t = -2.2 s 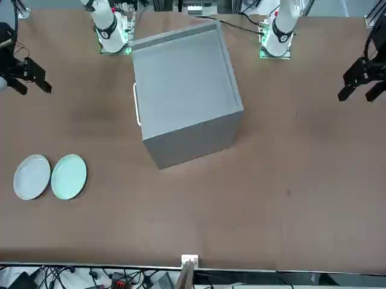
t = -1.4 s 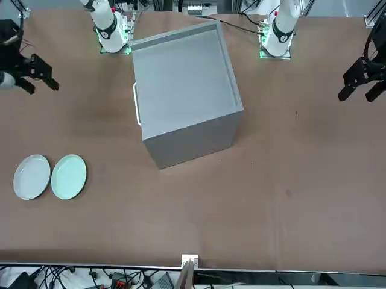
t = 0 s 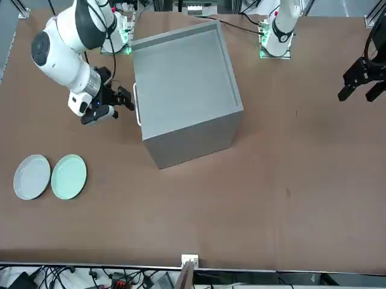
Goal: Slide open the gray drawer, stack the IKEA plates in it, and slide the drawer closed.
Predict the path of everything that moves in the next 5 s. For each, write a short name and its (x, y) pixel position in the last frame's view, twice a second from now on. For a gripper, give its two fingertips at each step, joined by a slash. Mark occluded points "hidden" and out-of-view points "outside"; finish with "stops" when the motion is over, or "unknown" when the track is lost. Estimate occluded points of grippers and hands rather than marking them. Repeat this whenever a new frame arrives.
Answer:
gray drawer with wooden interior: (177, 100) (177, 100) (177, 100) (177, 100) (177, 100) (177, 100) (177, 100) (174, 101) (165, 103) (152, 106) (137, 109)
left gripper: (133, 109)/(116, 117) (138, 107)/(123, 117) (139, 107)/(125, 117) (139, 107)/(125, 117) (139, 108)/(124, 117) (139, 108)/(126, 116) (139, 108)/(131, 112) (136, 108)/(133, 110) (127, 110)/(124, 112) (112, 113)/(109, 115) (95, 116)/(92, 118)

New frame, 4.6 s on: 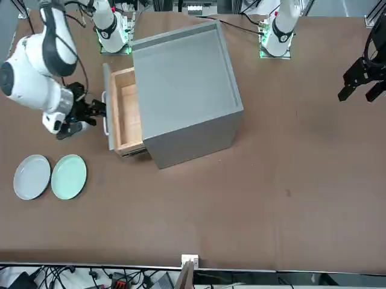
gray drawer with wooden interior: (148, 107) (133, 110) (130, 111) stops
left gripper: (108, 114)/(105, 116) (90, 117)/(87, 119) (87, 119)/(83, 121) (64, 128)/(47, 137) (40, 140)/(23, 143) (46, 158)/(34, 161) (57, 162)/(48, 166) (63, 161)/(56, 165) (64, 162)/(58, 165) (64, 163)/(60, 165) (60, 163)/(57, 165)

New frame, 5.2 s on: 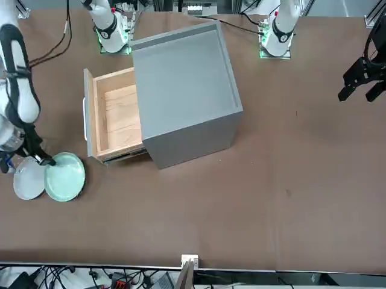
mint green plate: (65, 177) (47, 155) (56, 129) (83, 112) (108, 108) (130, 109) (136, 111) stops
left gripper: (55, 163)/(52, 165) (34, 143)/(32, 145) (42, 120)/(40, 123) (66, 107)/(65, 110) (91, 104)/(90, 107) (114, 103)/(113, 106) (112, 105)/(106, 108) (74, 115)/(66, 116) (35, 136)/(27, 135) (24, 158)/(14, 160) (28, 162)/(19, 165)

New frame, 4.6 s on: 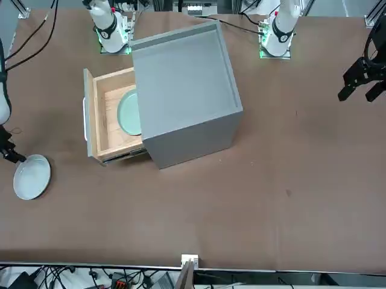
pale blue-white plate: (32, 177) (32, 177) (32, 177) (32, 177) (32, 176) (32, 176) (33, 176) (29, 167) (40, 147) (63, 123) (92, 106)
left gripper: (26, 160)/(17, 162) (28, 163)/(20, 166) (33, 165)/(25, 168) (33, 165)/(27, 168) (32, 163)/(27, 165) (31, 161)/(27, 164) (28, 162)/(25, 164) (19, 154)/(16, 157) (27, 138)/(24, 141) (47, 119)/(45, 122) (74, 106)/(73, 109)

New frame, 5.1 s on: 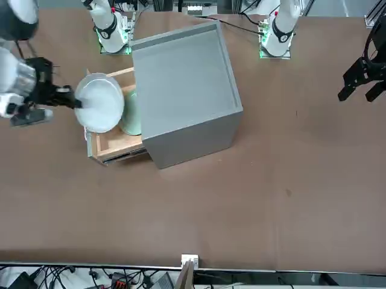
gray drawer with wooden interior: (130, 111) (130, 111) (130, 111) (130, 111) (130, 111) (130, 111) (130, 111) (137, 110) (155, 105) (170, 101) (175, 100)
pale blue-white plate: (99, 103) (119, 105) (129, 112) (137, 117) (136, 116) (136, 116) (136, 116) (143, 114) (156, 111) hidden hidden
left gripper: (81, 104)/(80, 107) (104, 104)/(102, 107) (115, 108)/(110, 110) (121, 112)/(112, 113) (95, 117)/(88, 118) (75, 123)/(71, 124) (79, 127)/(76, 130) (93, 129)/(91, 132) (113, 125)/(111, 127) (130, 118)/(128, 121) (136, 115)/(134, 118)

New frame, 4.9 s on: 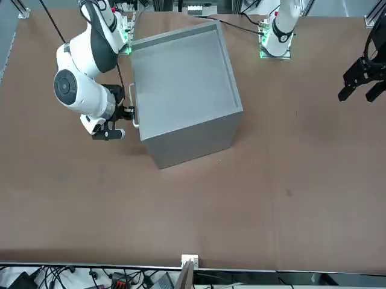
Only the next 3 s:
left gripper: (134, 116)/(133, 119) (139, 114)/(137, 117) (117, 120)/(108, 123) (95, 125)/(78, 129) (80, 117)/(57, 122) (67, 109)/(43, 112) (63, 99)/(38, 101)

